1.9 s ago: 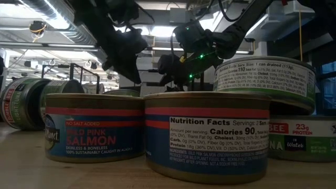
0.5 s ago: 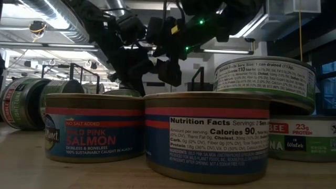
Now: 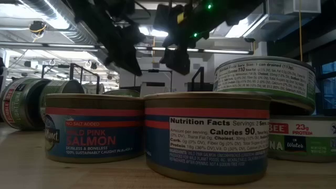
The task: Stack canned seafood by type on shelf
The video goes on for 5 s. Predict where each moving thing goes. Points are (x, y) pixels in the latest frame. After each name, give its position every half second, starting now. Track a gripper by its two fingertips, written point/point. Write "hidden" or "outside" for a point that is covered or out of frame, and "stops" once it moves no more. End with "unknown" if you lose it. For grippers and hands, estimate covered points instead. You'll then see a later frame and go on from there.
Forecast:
robot's left gripper: (140, 74)/(140, 74) (70, 53)/(70, 53) (1, 38)/(2, 36) outside (1, 61)/(7, 51) outside outside (5, 76)/(20, 64) (19, 79)/(38, 69) (16, 94)/(33, 89) (15, 94)/(27, 91)
robot's right gripper: (163, 62)/(166, 47) (191, 50)/(193, 39) (233, 40)/(233, 37) (243, 32)/(241, 31) (243, 31)/(241, 31) (244, 30)/(242, 30) (249, 25)/(246, 26) stops

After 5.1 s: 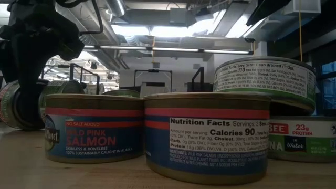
green-label tuna can: (23, 103) (25, 89) (48, 59) (89, 67) (129, 74) (146, 81) (148, 88) (147, 90) (147, 91) (146, 92) (145, 93)
robot's left gripper: (15, 94)/(25, 91) (7, 79)/(14, 76) (46, 42)/(53, 35) (119, 35)/(124, 31) (134, 68)/(135, 72) (140, 83)/(137, 89) (141, 85)/(137, 92) (142, 85)/(136, 94) (141, 84)/(135, 94) (142, 88)/(136, 97) (137, 89)/(132, 97)
robot's right gripper: (251, 24)/(247, 26) (254, 23)/(249, 24) (260, 33)/(253, 38) (250, 42)/(242, 51) (248, 44)/(241, 53) stops

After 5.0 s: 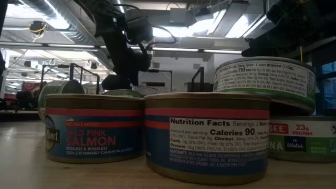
green-label tuna can: (62, 103) (62, 103) (62, 103) (62, 103) (62, 103) (62, 103) (61, 103) (62, 97) (69, 81) (122, 51) (149, 51)
robot's left gripper: (137, 89)/(132, 97) (136, 69)/(136, 76) (132, 50)/(140, 45) (85, 50)/(102, 32) (48, 58)/(73, 48) (50, 77)/(75, 72) (47, 95)/(70, 93) (56, 96)/(68, 95) (63, 73)/(75, 68) (126, 34)/(133, 25) (146, 48)/(152, 41)

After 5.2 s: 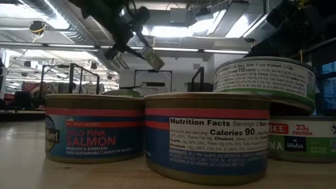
green-label tuna can: (152, 58) (153, 73) (152, 77) (150, 78) stops
robot's left gripper: (146, 58)/(152, 51) (148, 75)/(154, 68) (145, 77)/(151, 71) (143, 78)/(150, 72) (140, 81)/(148, 74) (138, 82)/(146, 75) (137, 83)/(148, 74) (136, 83)/(146, 74) (136, 83)/(146, 74) (136, 83)/(147, 74) (138, 81)/(145, 76)

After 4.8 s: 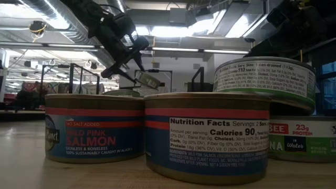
green-label tuna can: (144, 94) (144, 94) (144, 94) (144, 94) (144, 94) (144, 94) (144, 94) (144, 94) (146, 94) (150, 94) (153, 94)
green-label tuna can: (148, 80) (148, 79) (149, 78) (140, 83) (131, 88) (122, 92) (120, 93) (120, 93) (121, 93) (123, 94) (125, 95)
robot's left gripper: (137, 82)/(146, 75) (138, 81)/(145, 76) (139, 78)/(145, 73) (132, 81)/(138, 76) (119, 89)/(126, 85) (113, 90)/(121, 87) (110, 90)/(118, 87) (109, 92)/(117, 89) (114, 90)/(122, 87) (120, 95)/(128, 91) (120, 95)/(128, 92)

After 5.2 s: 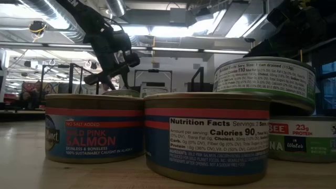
robot's left gripper: (119, 96)/(128, 91) (116, 97)/(128, 91) (122, 88)/(133, 79) (124, 72)/(134, 59) (120, 70)/(127, 58) (118, 68)/(122, 60) (118, 59)/(116, 58) (122, 79)/(116, 91) (116, 86)/(109, 100) stops
robot's right gripper: (251, 52)/(243, 59) (251, 52)/(243, 59) (251, 52)/(243, 59) (251, 51)/(243, 60) (247, 41)/(242, 56) (228, 38)/(227, 57) (220, 52)/(221, 70) stops

